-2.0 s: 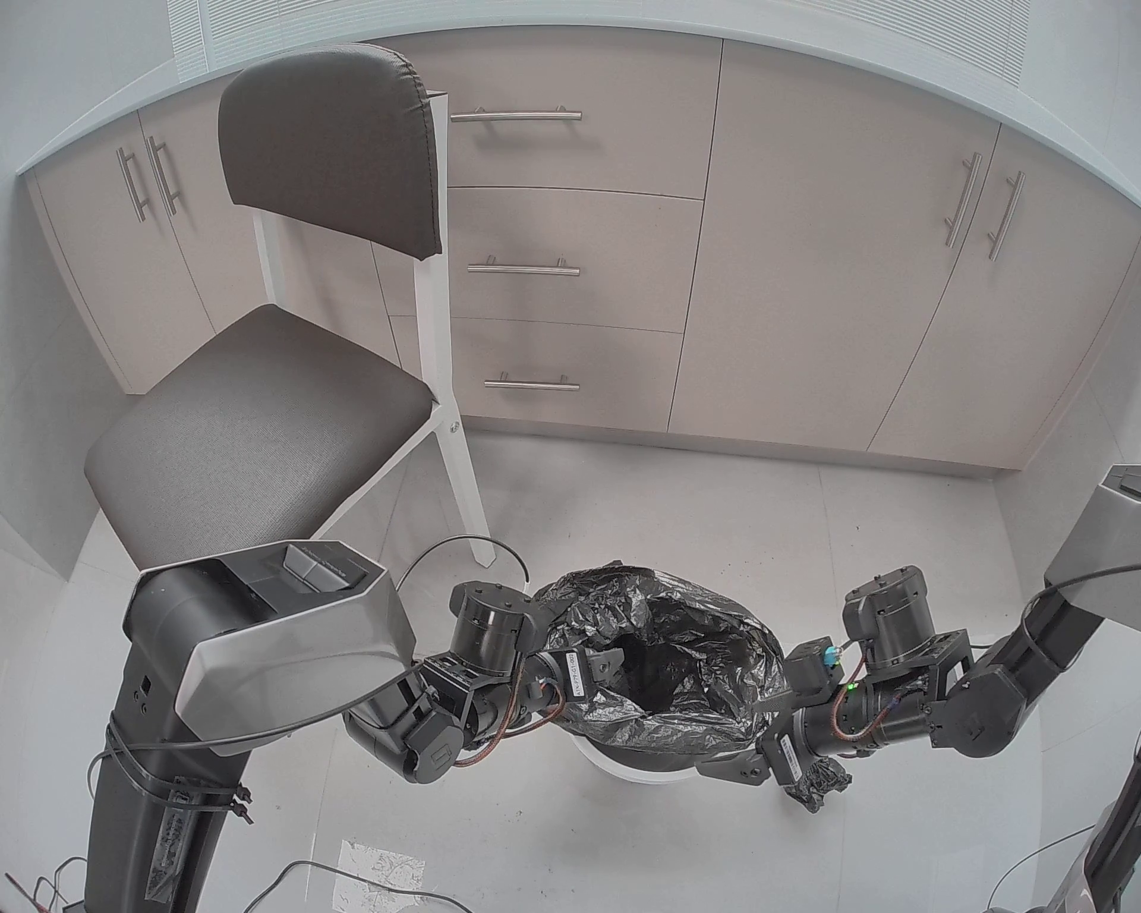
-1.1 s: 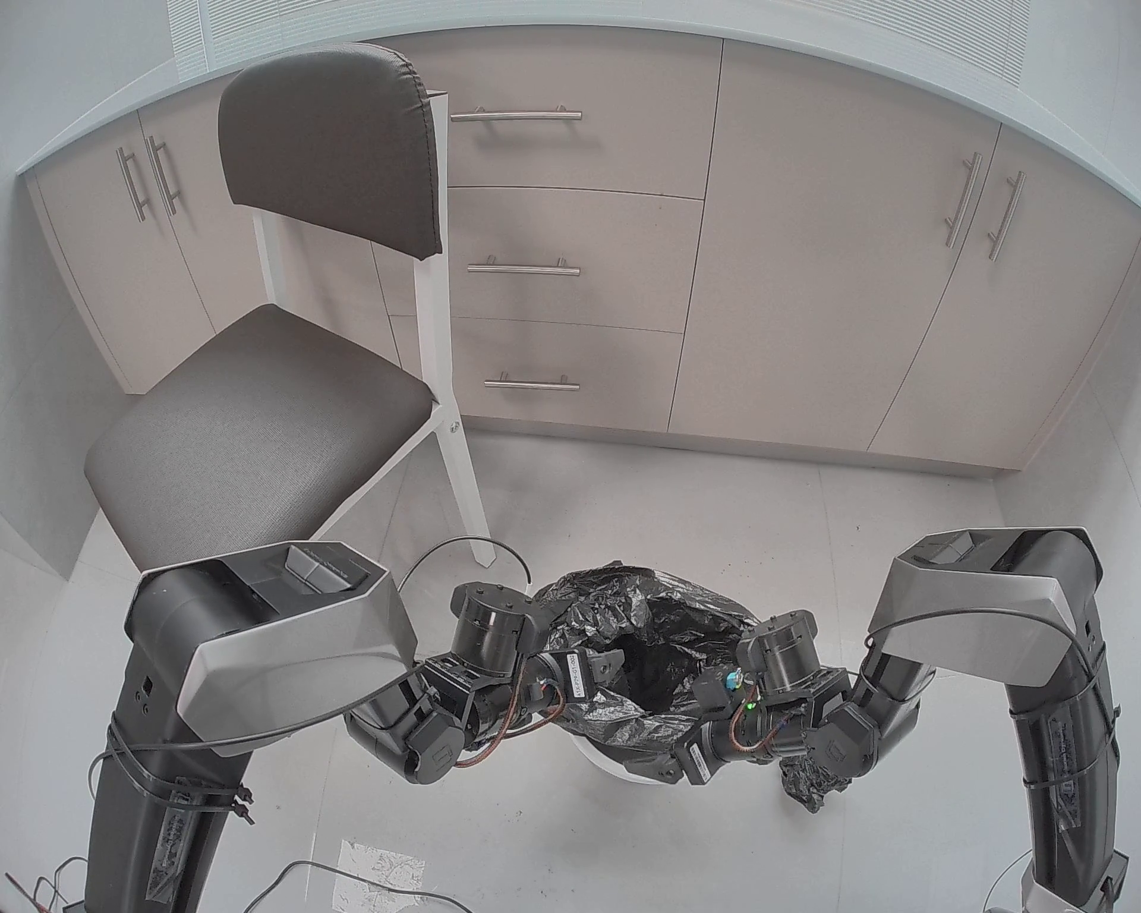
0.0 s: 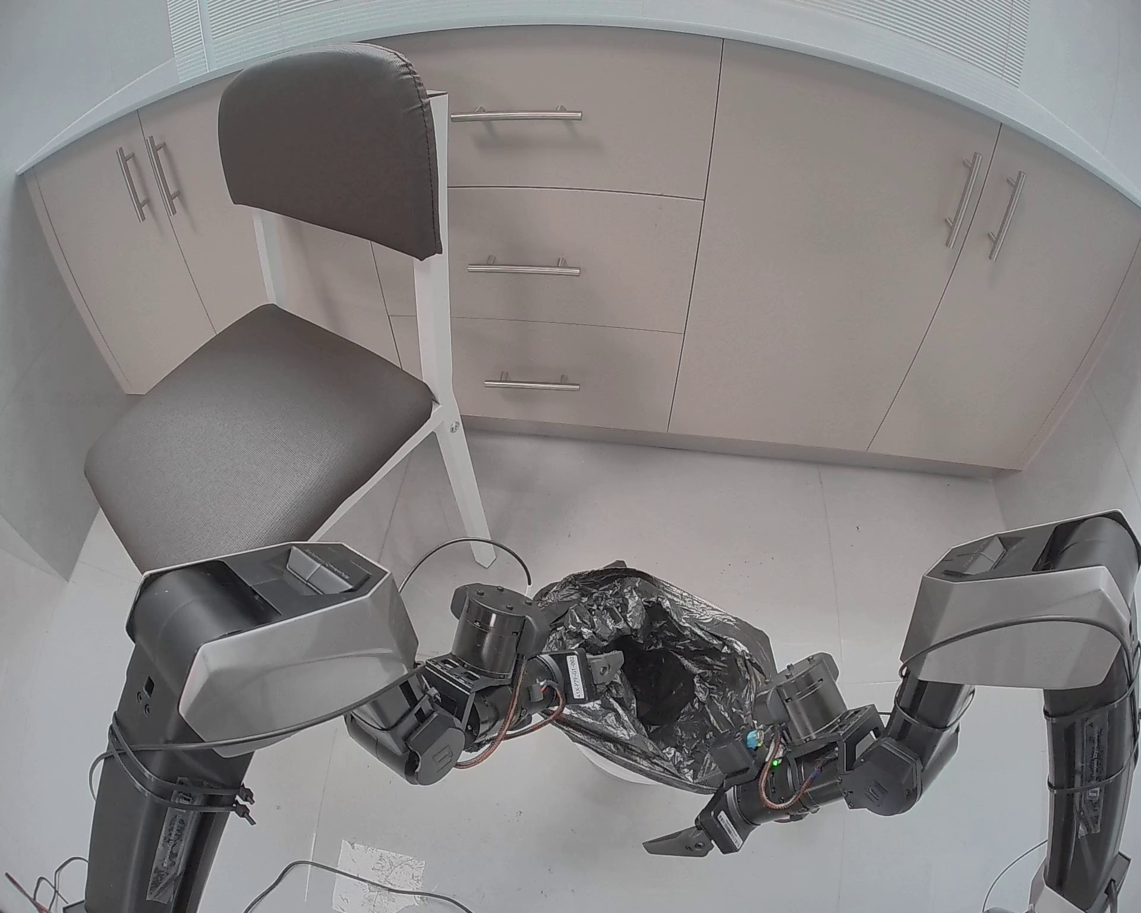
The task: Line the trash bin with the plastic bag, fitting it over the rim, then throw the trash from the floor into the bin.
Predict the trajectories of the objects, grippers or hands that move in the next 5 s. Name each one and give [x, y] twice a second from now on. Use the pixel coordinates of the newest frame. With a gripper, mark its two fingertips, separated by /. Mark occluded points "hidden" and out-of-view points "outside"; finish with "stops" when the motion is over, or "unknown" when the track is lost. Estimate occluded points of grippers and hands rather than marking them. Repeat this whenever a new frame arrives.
robot's left gripper: [541, 664]/[618, 656] [541, 664]/[618, 656] [541, 665]/[619, 657] [541, 664]/[619, 656] [537, 662]/[615, 653] [492, 681]/[572, 669] [475, 678]/[555, 664] [469, 680]/[547, 663] stops
robot's right gripper: [648, 842]/[693, 787] [661, 875]/[703, 816] [690, 817]/[747, 766] [714, 751]/[783, 723] [703, 797]/[767, 733] [643, 755]/[703, 693] [636, 757]/[694, 697] [641, 775]/[697, 713] [637, 766]/[693, 706] [640, 762]/[696, 703] [668, 728]/[670, 726]

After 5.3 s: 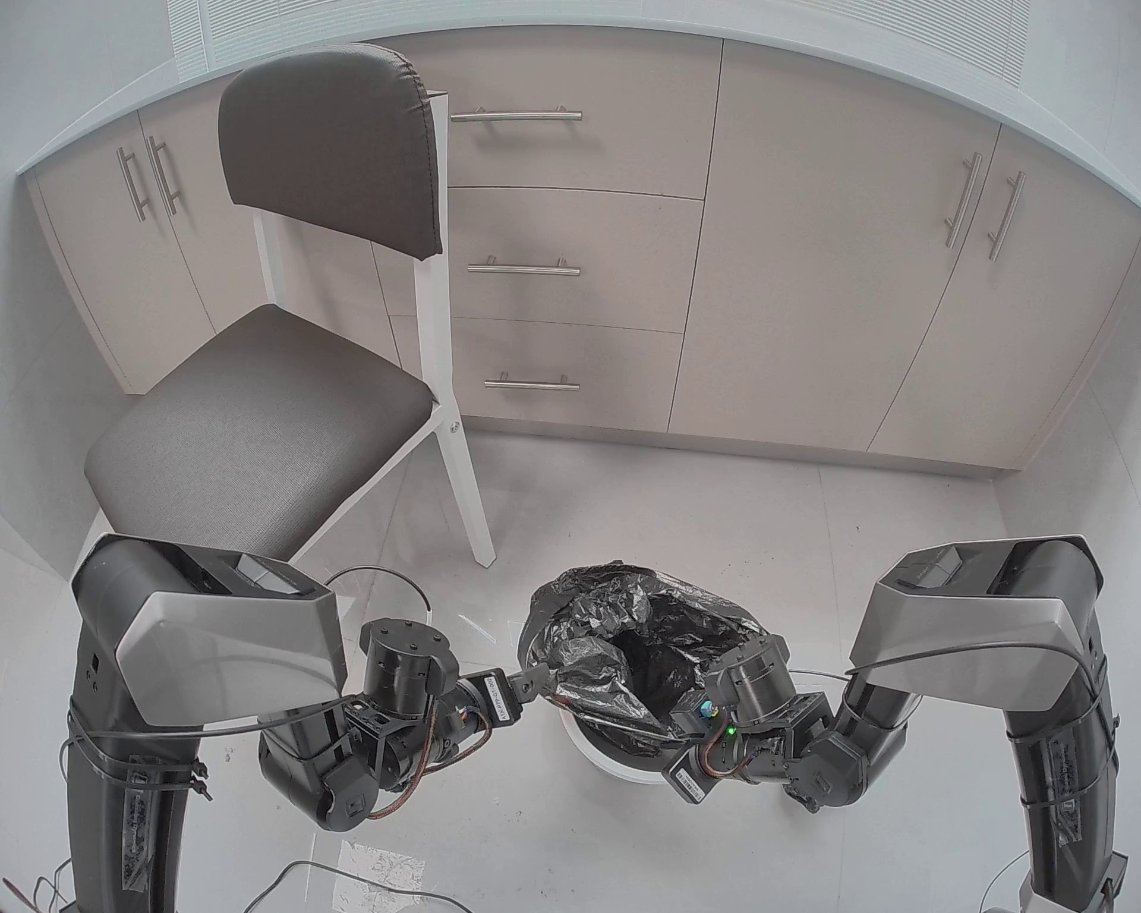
robot's right gripper: [665, 743]/[667, 741] [671, 779]/[673, 776] [667, 808]/[669, 805] [671, 811]/[673, 808] [661, 828]/[683, 796] [659, 859]/[706, 791] [649, 857]/[699, 793] [674, 766]/[737, 705] [700, 626]/[770, 586] [720, 626]/[787, 593] [718, 638]/[784, 604]

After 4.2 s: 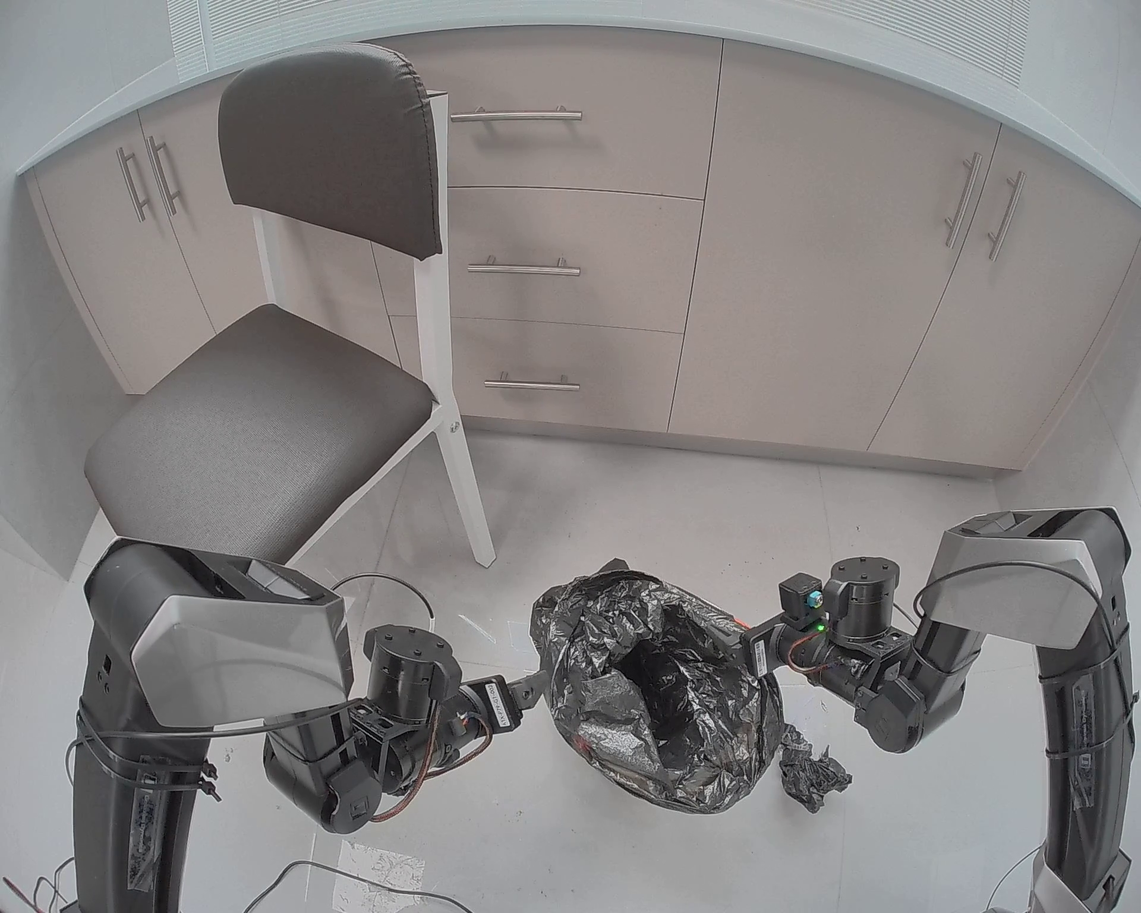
robot's left gripper: [469, 691]/[543, 675] [469, 692]/[543, 675] [469, 693]/[543, 677] [469, 693]/[544, 677] [470, 690]/[545, 675] [470, 690]/[545, 675] [470, 691]/[545, 675] [497, 684]/[582, 689] [545, 686]/[637, 702] [513, 667]/[604, 682] [480, 662]/[568, 680]
robot's right gripper: [713, 622]/[781, 586] [720, 631]/[786, 597] [715, 645]/[782, 609] [715, 644]/[780, 611] [722, 607]/[787, 578] [727, 591]/[792, 570] [726, 586]/[790, 567] [725, 581]/[789, 564] [723, 572]/[788, 558] [721, 573]/[785, 558] [716, 579]/[780, 564]

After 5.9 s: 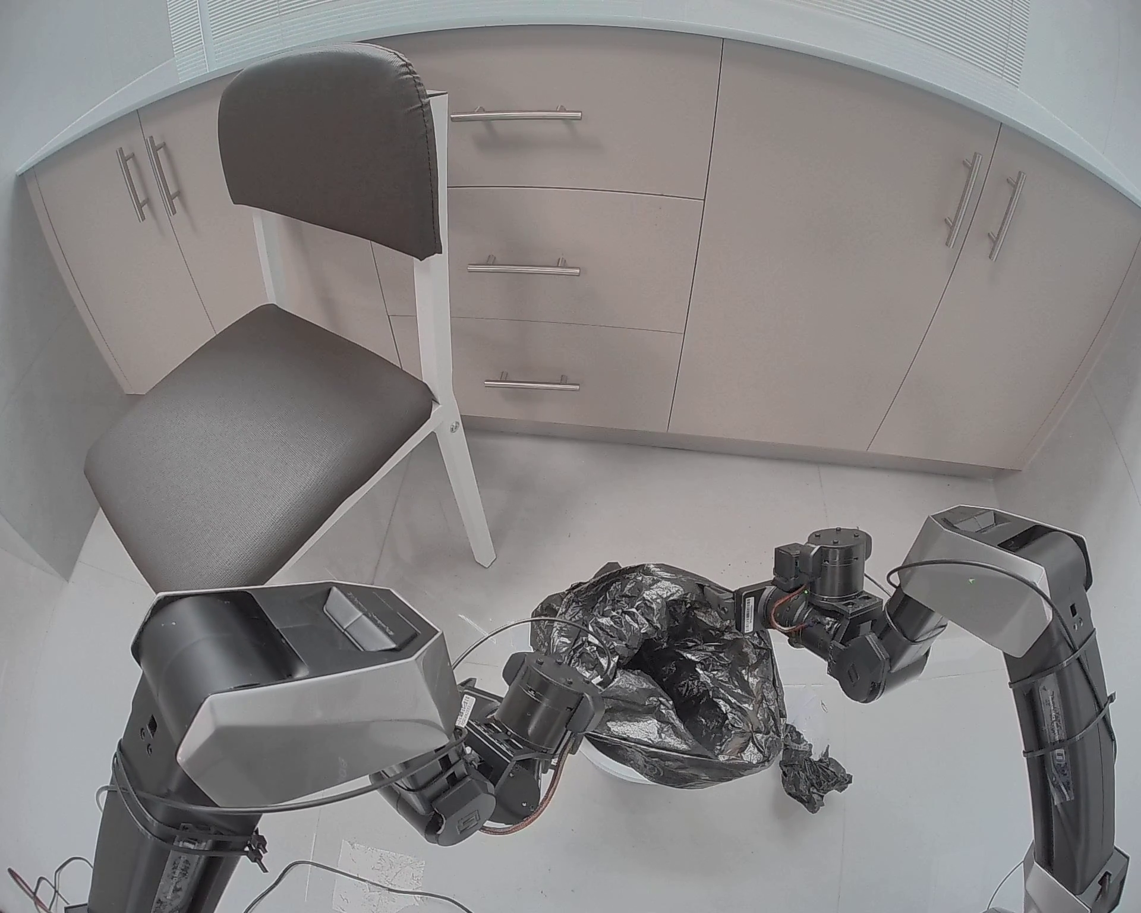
robot's left gripper: [476, 684]/[562, 713] [471, 686]/[556, 716] [472, 703]/[555, 739] [476, 723]/[558, 764] [502, 723]/[590, 755] [539, 717]/[627, 748] [544, 720]/[628, 751] [535, 729]/[617, 762] [528, 743]/[608, 783] [513, 733]/[593, 772] [521, 725]/[606, 763]

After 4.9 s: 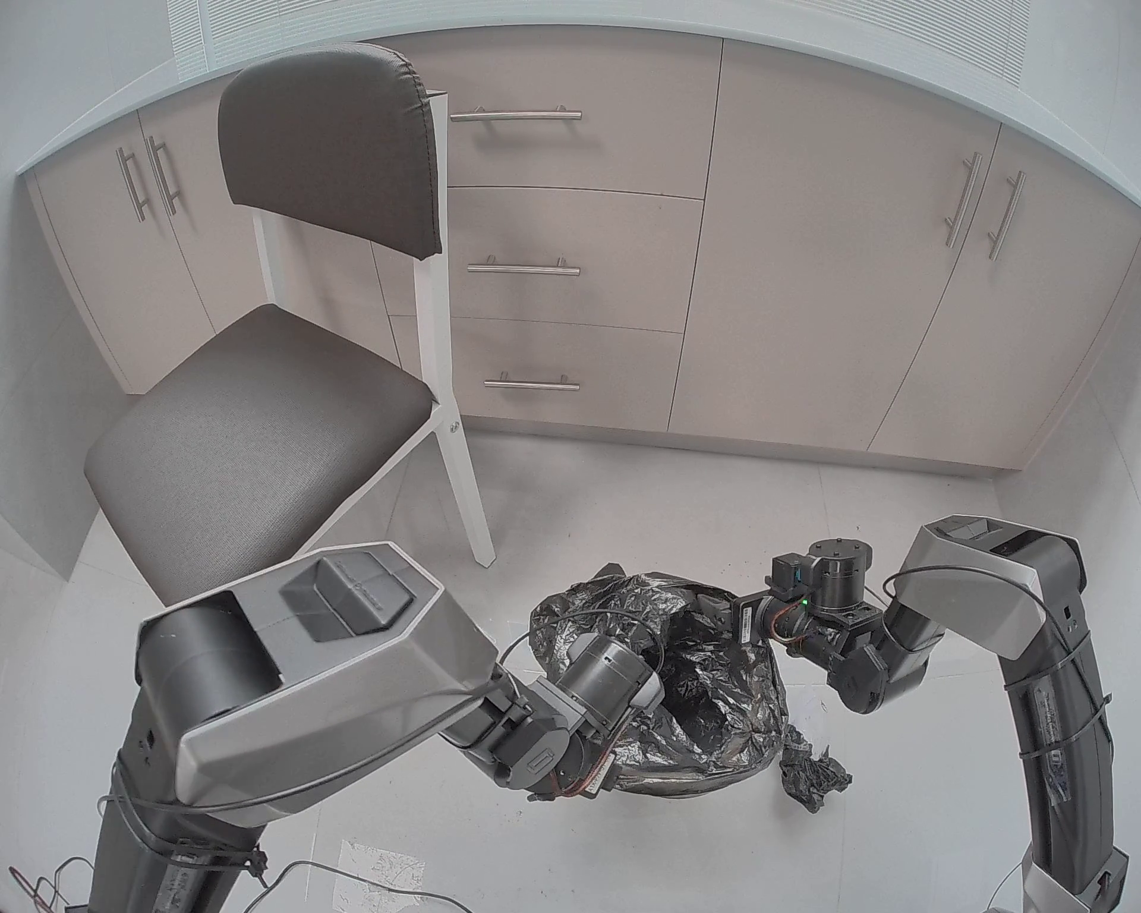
robot's left gripper: [515, 731]/[598, 769] [522, 668]/[615, 695] [495, 624]/[581, 646] [502, 625]/[585, 647] [498, 604]/[579, 621] [478, 589]/[558, 602] [481, 600]/[558, 614] [481, 605]/[558, 620] [481, 607]/[558, 620] [480, 600]/[559, 609] [517, 576]/[605, 583]
robot's right gripper: [703, 595]/[766, 578] [685, 578]/[747, 562] [691, 578]/[752, 564] [698, 595]/[760, 578] [696, 599]/[757, 581] [695, 598]/[756, 581] [697, 593]/[759, 576] [704, 583]/[767, 570] [716, 590]/[777, 584] [721, 579]/[782, 575] [721, 573]/[782, 570]

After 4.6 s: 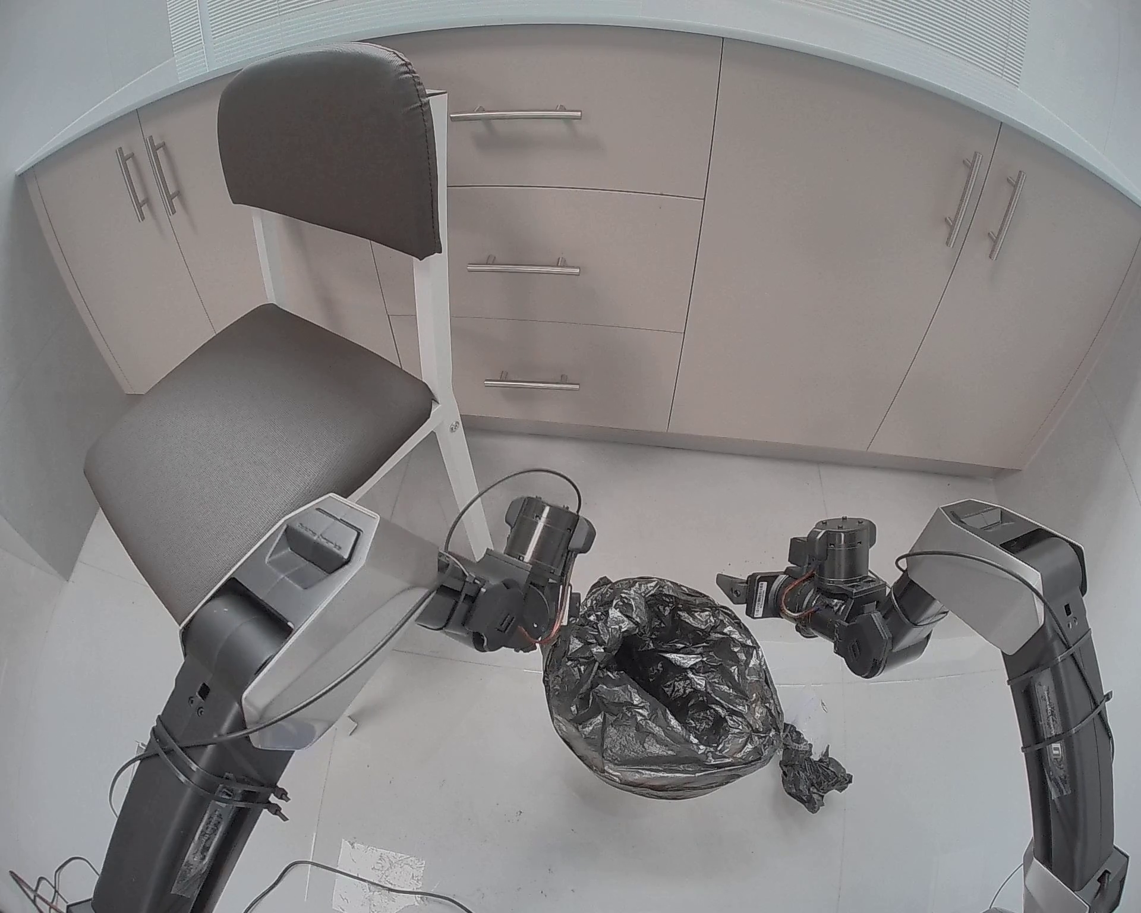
robot's left gripper: [480, 591]/[561, 597] [526, 583]/[613, 592] [534, 613]/[616, 630] [547, 639]/[626, 662] [543, 643]/[623, 665] [555, 587]/[643, 597] [556, 576]/[644, 583] [549, 604]/[631, 617] [538, 640]/[616, 661] [523, 675]/[600, 697] [539, 646]/[623, 661]

